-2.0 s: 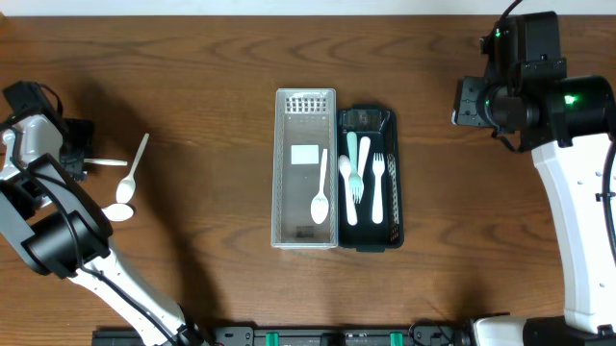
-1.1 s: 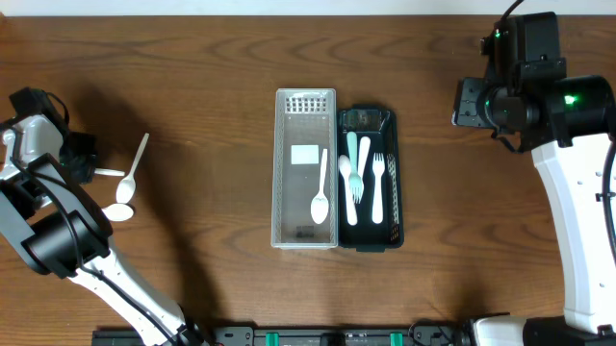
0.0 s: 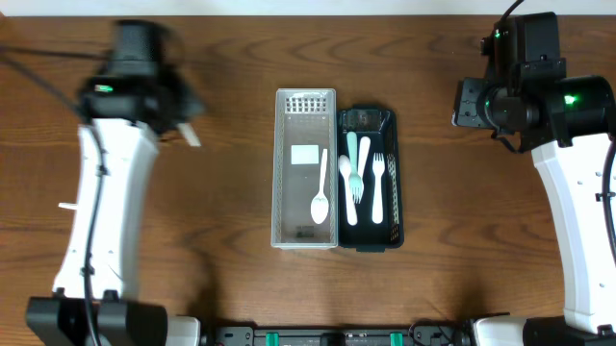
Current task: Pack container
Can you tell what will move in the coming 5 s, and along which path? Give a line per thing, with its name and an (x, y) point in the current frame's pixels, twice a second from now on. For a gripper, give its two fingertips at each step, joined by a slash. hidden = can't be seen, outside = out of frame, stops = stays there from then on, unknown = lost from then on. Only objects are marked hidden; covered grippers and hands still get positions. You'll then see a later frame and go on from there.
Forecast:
white plastic spoon: (177, 112) (256, 143) (296, 162) (294, 168) (292, 173) stops
white plastic spoon: hidden hidden (135, 171) (135, 171) (135, 171) (135, 171) (135, 171) (136, 171) (138, 171) (178, 167) (258, 154)
robot's left gripper: (186, 109)/(187, 108) (293, 147)/(294, 147) (287, 165)/(305, 167) (206, 117)/(248, 119) (97, 142)/(139, 132) (117, 166)/(154, 160) (122, 172)/(156, 166) (131, 169)/(148, 166) (139, 167)/(141, 167) (152, 160)/(153, 159) (264, 133)/(265, 134)

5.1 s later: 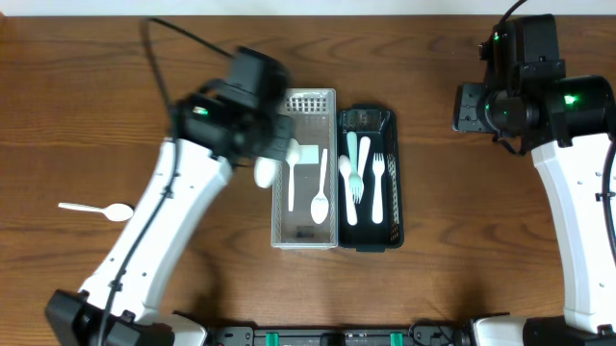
white plastic spoon: (269, 152) (305, 169) (300, 186) stops
white plastic spoon: (97, 210) (97, 210) (97, 210) (97, 210) (97, 210) (97, 210) (97, 210) (98, 209) (105, 201) (155, 190) (262, 183)
robot's left gripper: (279, 138)/(280, 138) (299, 163)/(311, 165) (247, 124)/(284, 126) (55, 189)/(80, 137) (63, 226)/(75, 180) (81, 227)/(94, 185) (94, 225)/(109, 186) (101, 209)/(105, 199) (105, 205)/(105, 204) (151, 144)/(152, 143) (295, 160)/(296, 160)
robot's right gripper: (458, 107)/(489, 110) (458, 108)/(490, 110) (458, 108)/(490, 110) (458, 109)/(490, 110) (458, 109)/(490, 111) (458, 109)/(490, 111) (458, 108)/(490, 110) (458, 108)/(490, 110) (458, 108)/(490, 110) (458, 100)/(489, 102) (450, 97)/(480, 99)

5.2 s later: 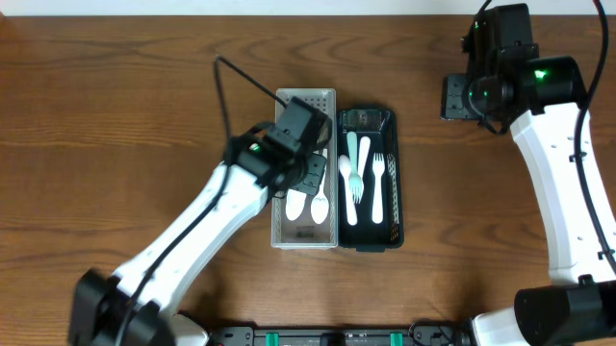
robot's left gripper: (303, 171)/(304, 171) (291, 165)/(319, 175) (230, 100)/(280, 110) (112, 75)/(165, 65) (126, 107)/(180, 99) (163, 172)/(218, 172) (160, 178)/(215, 178) stops
robot's right gripper: (446, 100)/(476, 101) (446, 100)/(476, 101) (434, 66)/(478, 66) (432, 44)/(485, 36) (471, 86)/(525, 92) (469, 175)/(521, 186) (468, 183)/(520, 194) (468, 183)/(520, 194) (469, 211)/(524, 220) (459, 189)/(511, 194) (459, 189)/(511, 194)

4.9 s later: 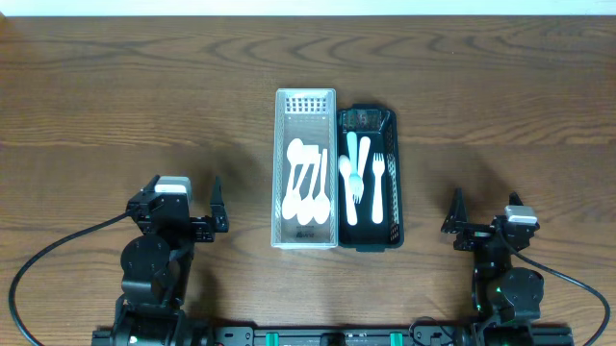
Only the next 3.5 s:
robot's left gripper: (160, 178)/(215, 178) (160, 178)/(215, 178) (165, 210)/(219, 213) (166, 191)/(219, 192) (173, 194)/(224, 196) stops

